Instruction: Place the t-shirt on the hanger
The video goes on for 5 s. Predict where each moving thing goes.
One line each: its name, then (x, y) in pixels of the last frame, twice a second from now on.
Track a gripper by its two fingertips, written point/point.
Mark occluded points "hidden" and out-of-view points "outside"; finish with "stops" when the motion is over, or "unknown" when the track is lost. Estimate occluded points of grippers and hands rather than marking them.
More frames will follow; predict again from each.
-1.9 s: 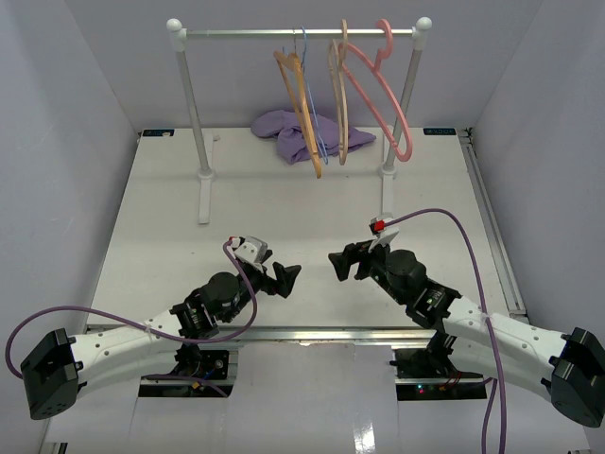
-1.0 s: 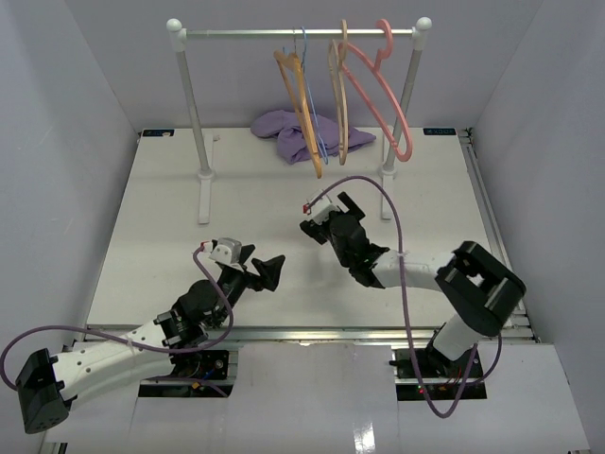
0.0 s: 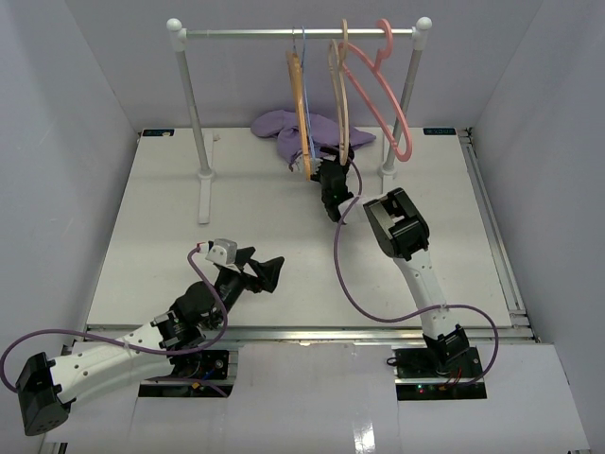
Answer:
purple t-shirt: (308, 133) (308, 134) (313, 179) (312, 214) (305, 240) (301, 243) (302, 244) (328, 256) (343, 264) (340, 268) (338, 270)
robot's left gripper: (255, 247)/(282, 257) (258, 249)/(284, 259) (256, 248)/(283, 257) (243, 246)/(270, 250) (248, 253)/(276, 256) (248, 251)/(274, 251) (265, 246)/(265, 246) (256, 238)/(258, 238) (263, 244)/(284, 244) (233, 228)/(256, 221) (281, 251)/(302, 254)
robot's right gripper: (338, 161)/(347, 143) (333, 146)/(334, 141) (333, 183)/(333, 183) (321, 238)/(321, 238) (322, 270)/(335, 262) (304, 268)/(317, 259) (333, 244)/(333, 244) (394, 235)/(394, 235) (335, 221)/(335, 221) (288, 265)/(298, 251) (360, 236)/(374, 234)

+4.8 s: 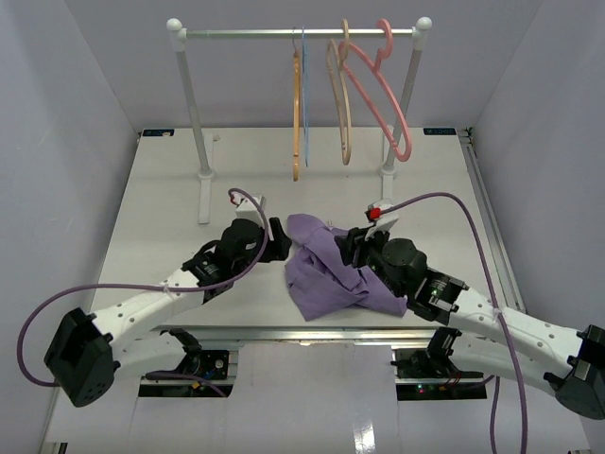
purple t-shirt: (338, 270) (337, 269) (335, 268) (320, 265) (302, 261) (295, 260) stops
robot's left gripper: (267, 239)/(289, 240) (301, 241)/(322, 245) (307, 246)/(307, 246) (269, 230)/(269, 230) (276, 240)/(276, 240) (277, 241)/(277, 241) (276, 238)/(276, 238) (243, 236)/(243, 236) (220, 235)/(241, 224) (260, 237)/(280, 234) (246, 222)/(246, 222)
robot's right gripper: (336, 236)/(349, 231) (370, 240)/(383, 240) (362, 249)/(374, 248) (362, 236)/(362, 236) (333, 239)/(344, 234) (315, 244)/(326, 239) (329, 238)/(329, 238) (362, 238)/(362, 238) (367, 249)/(377, 248) (336, 234)/(351, 231) (345, 229)/(345, 229)

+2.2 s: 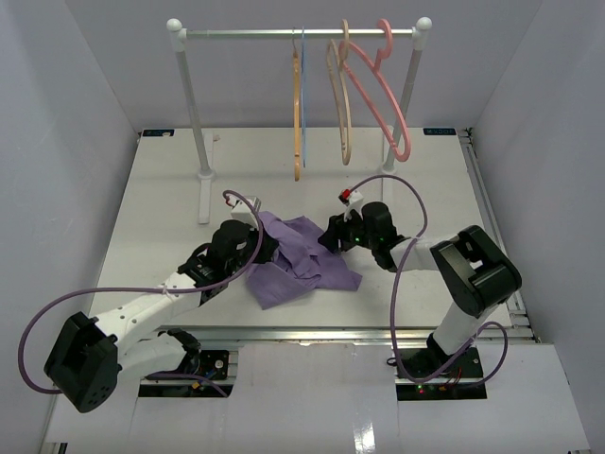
robot's left gripper: (277, 242)/(277, 242) (277, 241)/(277, 241) (270, 236)/(270, 236) (214, 250)/(232, 238) (247, 226)/(268, 220) (271, 239)/(271, 239) (218, 235)/(227, 230) (234, 233)/(252, 227) (255, 234)/(262, 233) (240, 243)/(240, 243) (240, 248)/(240, 248)
robot's right gripper: (318, 239)/(329, 233) (320, 242)/(325, 239) (345, 237)/(345, 237) (372, 251)/(372, 251) (354, 234)/(367, 232) (337, 242)/(341, 241) (352, 217)/(352, 217) (341, 280)/(341, 280) (339, 279)/(348, 276) (337, 259)/(347, 258) (320, 255)/(331, 252)

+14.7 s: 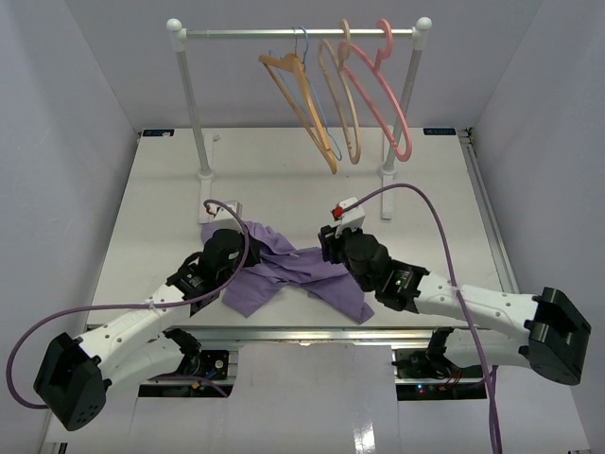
pink plastic hanger: (380, 91) (380, 91) (380, 91) (380, 90) (380, 89) (388, 83) (396, 132) (374, 221) (347, 248) (349, 258) (345, 265)
robot's left gripper: (259, 242)/(259, 242) (261, 241)/(261, 241) (265, 244)/(265, 244) (267, 247)/(267, 247) (268, 247)/(268, 247) (268, 247)/(268, 247) (268, 248)/(268, 248) (274, 234)/(274, 234) (274, 227)/(274, 227) (267, 223)/(267, 223) (266, 217)/(266, 217)
robot's right gripper: (319, 234)/(333, 228) (342, 155)/(364, 150) (402, 106)/(427, 103) (385, 110)/(408, 104) (392, 103)/(393, 103) (397, 94)/(397, 94) (412, 137)/(413, 137) (383, 238)/(383, 238) (366, 263)/(367, 262) (370, 276)/(371, 276) (368, 281)/(369, 281)

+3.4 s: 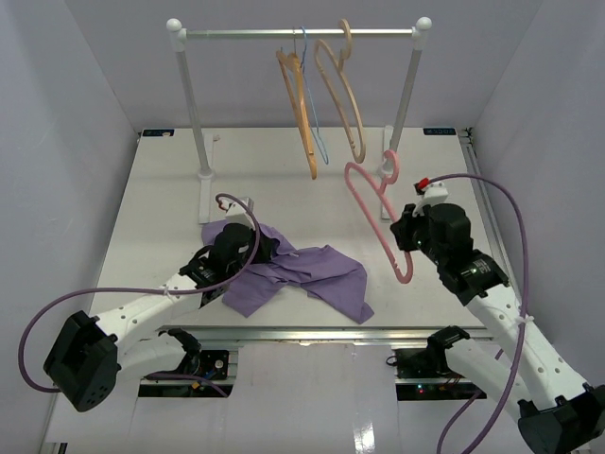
purple t-shirt: (285, 270) (286, 270) (286, 269) (286, 268) (285, 267) (285, 264) (284, 263) (278, 262) (268, 264) (264, 270) (266, 272)
pink plastic hanger: (382, 215) (346, 246) (351, 255) (345, 264) (341, 267) (326, 260) (306, 241) (305, 248) (305, 261) (303, 268) (302, 272)
robot's left gripper: (272, 241)/(272, 241) (276, 225)/(276, 225) (266, 224)/(266, 224) (267, 218)/(267, 218) (264, 216)/(264, 216) (279, 209)/(279, 209) (289, 210)/(289, 210) (270, 196)/(278, 203) (270, 207)/(276, 223) (267, 238)/(269, 258) (259, 236)/(262, 257)
robot's right gripper: (393, 225)/(393, 225) (363, 261)/(364, 260) (372, 273)/(372, 273) (368, 281)/(368, 280) (366, 283)/(366, 283) (347, 271)/(348, 271) (321, 249)/(321, 249) (326, 265)/(326, 264) (329, 276)/(329, 275) (327, 282)/(327, 281) (326, 286)/(326, 285)

